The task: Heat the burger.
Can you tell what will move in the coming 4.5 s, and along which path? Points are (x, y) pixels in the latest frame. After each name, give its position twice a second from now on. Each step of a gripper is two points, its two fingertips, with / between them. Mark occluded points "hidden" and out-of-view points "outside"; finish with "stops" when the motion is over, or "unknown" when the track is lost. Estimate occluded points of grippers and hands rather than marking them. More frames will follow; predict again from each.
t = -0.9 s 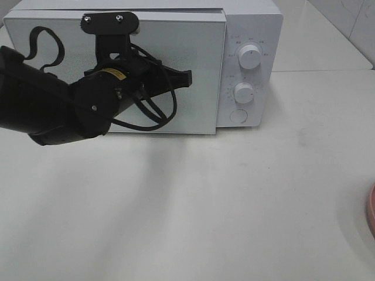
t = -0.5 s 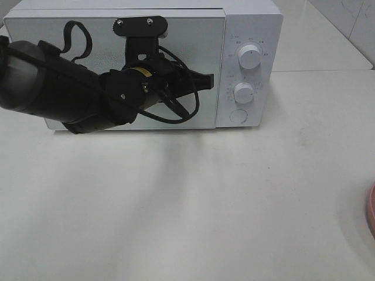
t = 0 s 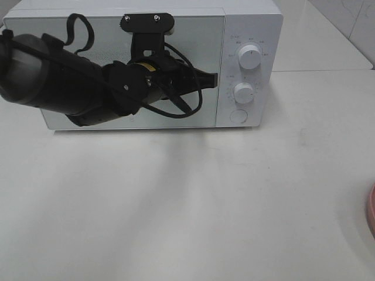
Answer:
black robot gripper: (216, 82)/(213, 78) (212, 121)/(211, 116) outside outside outside outside outside outside outside outside

